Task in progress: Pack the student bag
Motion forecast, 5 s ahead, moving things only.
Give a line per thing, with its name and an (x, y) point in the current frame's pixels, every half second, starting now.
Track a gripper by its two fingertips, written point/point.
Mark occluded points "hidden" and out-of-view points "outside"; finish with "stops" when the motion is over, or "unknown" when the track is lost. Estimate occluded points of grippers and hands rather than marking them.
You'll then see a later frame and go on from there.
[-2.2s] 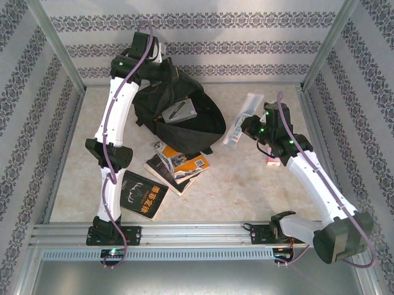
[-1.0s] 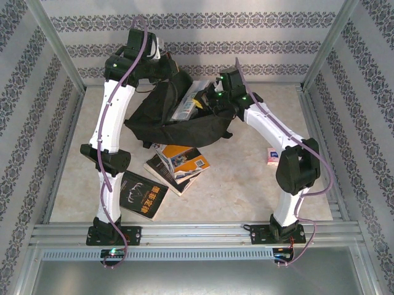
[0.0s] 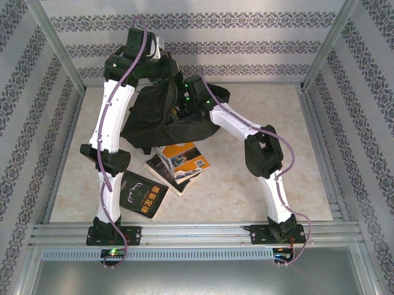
black backpack: (171, 114) (172, 115) (173, 116) (172, 115) (161, 109) (144, 109) (148, 114) (155, 118) (167, 123) (170, 126) (171, 127)
clear plastic stationery packet: (172, 112) (176, 112) (179, 112) (176, 110) (163, 105) (144, 104) (151, 109) (157, 111) (168, 118) (173, 121) hidden
small pink tissue pack: hidden hidden (273, 157) (273, 157) (273, 157) (273, 157) (272, 156) (268, 155) (265, 149) (234, 122) (195, 112)
robot's left gripper: (176, 70)/(177, 70) (173, 71)/(174, 70) (167, 74)/(167, 74) (160, 72)/(160, 72) (137, 63)/(138, 63) (133, 63)/(133, 63) (142, 70)/(142, 69) (156, 76)/(156, 76) (172, 84)/(173, 84) (181, 93)/(182, 93) (181, 93)/(182, 93)
robot's right gripper: (166, 100)/(171, 108) (176, 102)/(186, 109) (199, 101)/(211, 105) (244, 121)/(262, 127) (267, 138)/(288, 148) (268, 145)/(288, 154) (263, 153)/(282, 161) (262, 153)/(273, 158) (263, 147)/(272, 152) (239, 113)/(248, 118) (185, 104)/(193, 109)

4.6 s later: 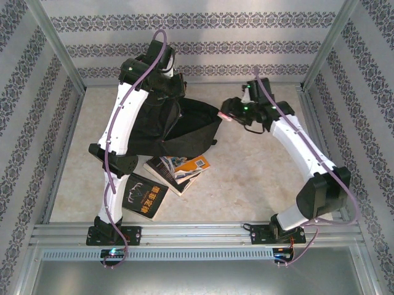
black backpack: (171, 127) (171, 127) (171, 127) (170, 127) (166, 127) (166, 127) (165, 126) (165, 126) (165, 126) (168, 117) (170, 111)
small pink tissue pack: (227, 115) (187, 112) (181, 128) (181, 128) hidden hidden hidden hidden hidden hidden hidden
black book with orange lettering: (139, 194) (139, 194) (139, 194) (139, 194) (139, 194) (139, 194) (139, 194) (139, 194) (139, 194) (141, 189) (144, 187)
orange workbook: (180, 157) (180, 157) (180, 157) (180, 157) (180, 157) (180, 157) (180, 157) (180, 157) (180, 157) (190, 142) (197, 129)
dark paperback with white text: (172, 172) (172, 172) (172, 172) (172, 172) (172, 172) (172, 172) (172, 172) (172, 172) (172, 172) (184, 155) (194, 142)
robot's left gripper: (181, 93)/(182, 93) (180, 93)/(181, 93) (179, 89)/(180, 89) (184, 92)/(185, 92) (185, 99)/(200, 97) (158, 99)/(177, 99) (125, 160)/(142, 156) (126, 194)/(139, 186) (129, 201)/(139, 193) (131, 191)/(142, 184) (134, 189)/(142, 181)
robot's right gripper: (224, 110)/(232, 115) (182, 106)/(190, 111) (186, 111)/(201, 117) (215, 113)/(226, 116) (222, 118)/(236, 121) (211, 131)/(226, 129) (193, 148)/(208, 143) (165, 177)/(173, 172) (153, 184)/(159, 181) (167, 173)/(173, 170) (171, 163)/(177, 160)

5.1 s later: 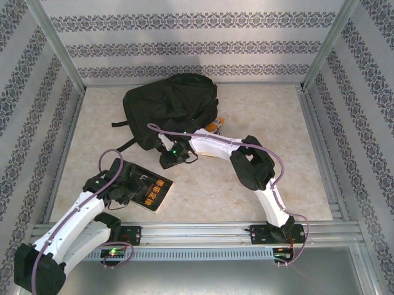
black book with orange lettering: (144, 186) (147, 185) (150, 186) (152, 186) (154, 185) (167, 171) (181, 145) (191, 122) (193, 120) (193, 123) (188, 116)
robot's left gripper: (132, 195)/(141, 187) (135, 200)/(142, 192) (137, 198)/(142, 192) (137, 197)/(142, 193) (139, 197)/(144, 193) (138, 183)/(150, 174) (157, 151)/(170, 143) (172, 134)/(180, 125) (178, 122)/(181, 116) (179, 127)/(181, 124) (177, 128)/(178, 127)
robot's right gripper: (165, 166)/(171, 163) (157, 178)/(166, 175) (162, 180)/(170, 179) (164, 179)/(170, 180) (163, 187)/(165, 188) (178, 176)/(180, 176) (191, 151)/(192, 152) (198, 130)/(198, 131) (203, 131)/(203, 133) (203, 139)/(203, 141) (203, 135)/(206, 140)

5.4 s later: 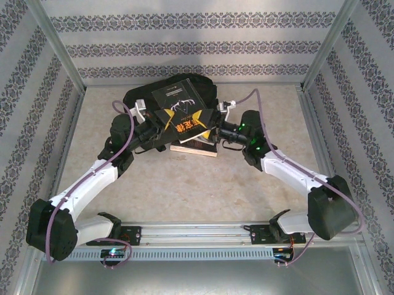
black backpack: (170, 110) (170, 110) (170, 110) (170, 110) (170, 110) (169, 109) (169, 122) (169, 154) (167, 154) stops
black book with orange lettering: (184, 110) (183, 103) (215, 104) (243, 128) (252, 146) (256, 141) (251, 136) (245, 137) (241, 136) (239, 138) (237, 139)
robot's left gripper: (172, 114)/(173, 113) (172, 108)/(173, 107) (172, 106)/(178, 99) (180, 103)/(194, 100) (197, 100)/(206, 100) (197, 98)/(197, 98) (171, 106)/(171, 106) (148, 151)/(160, 151) (180, 143)/(196, 148) (162, 140)/(178, 148) (160, 143)/(170, 147)
robot's right gripper: (194, 116)/(196, 126) (194, 110)/(194, 115) (224, 113)/(224, 115) (253, 142)/(255, 144) (257, 151)/(260, 153) (259, 146)/(261, 148) (256, 137)/(258, 139) (249, 139)/(252, 140) (246, 139)/(249, 140) (245, 141)/(248, 142) (243, 142)/(246, 143)

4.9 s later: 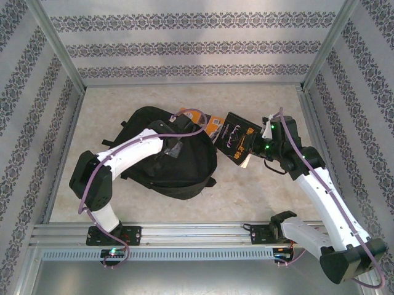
black backpack: (167, 154) (160, 151) (158, 154) (158, 154) (157, 154) (156, 154) (156, 154) (158, 155) (163, 162) (166, 162) (165, 159)
clear plastic stationery packet: hidden hidden hidden hidden hidden hidden hidden hidden (169, 178) (172, 174) (173, 168)
small pink tissue pack: hidden hidden hidden hidden hidden hidden hidden (179, 165) (184, 174) (190, 170) (189, 163)
black book with orange lettering: (238, 139) (235, 137) (224, 133) (207, 140) (204, 144) (206, 141) (206, 143) (206, 151) (195, 154) (182, 151) (166, 145)
robot's left gripper: (159, 143)/(172, 149) (158, 136)/(158, 136) (151, 133)/(152, 133) (154, 132)/(155, 132) (151, 131)/(163, 130) (173, 128)/(190, 128) (182, 137)/(195, 137) (180, 128)/(180, 128) (169, 126)/(170, 126) (173, 123)/(173, 123) (171, 117)/(172, 117)
robot's right gripper: (244, 142)/(247, 143) (241, 139)/(244, 141) (232, 135)/(234, 136) (220, 142)/(222, 144) (212, 142)/(213, 144) (212, 142)/(212, 144) (212, 142)/(213, 145) (220, 153)/(221, 155) (209, 155)/(210, 157) (191, 151)/(193, 152) (166, 146)/(168, 148)

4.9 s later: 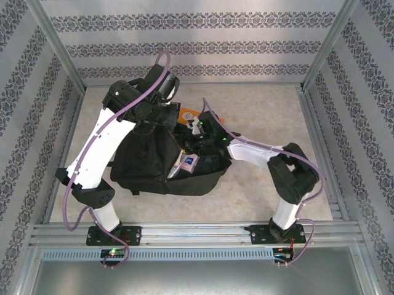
black backpack: (166, 159) (162, 160) (160, 162) (157, 165) (151, 167) stops
clear plastic stationery packet: (174, 167) (170, 172) (168, 175) hidden (156, 184) hidden hidden (153, 181) hidden hidden hidden
small pink tissue pack: (190, 163) (186, 166) (184, 168) (181, 173) (176, 177) (176, 177) (175, 176) (175, 174) hidden hidden hidden
black book with orange lettering: (166, 144) (166, 150) (168, 156) (166, 163) (162, 167) (162, 166) (161, 165) (160, 164) (159, 166) hidden hidden
orange workbook: (198, 126) (198, 126) (198, 126) (198, 126) (198, 126) (200, 128) (210, 135) (220, 143) (223, 146) (223, 146) (220, 153)
robot's left gripper: (171, 117)/(172, 117) (167, 118)/(167, 118) (157, 132)/(157, 132) (139, 141)/(140, 141) (133, 142)/(134, 142) (138, 140)/(138, 140) (128, 133)/(129, 133) (128, 130)/(129, 130) (134, 121)/(149, 120) (180, 125)/(197, 128) (195, 134)/(208, 135)
robot's right gripper: (171, 146)/(173, 147) (165, 146)/(175, 151) (183, 137)/(193, 141) (215, 131)/(225, 136) (212, 132)/(223, 139) (211, 136)/(215, 138) (224, 145)/(224, 145) (232, 158)/(242, 165) (240, 126)/(252, 134) (231, 130)/(245, 137) (226, 147)/(239, 153)

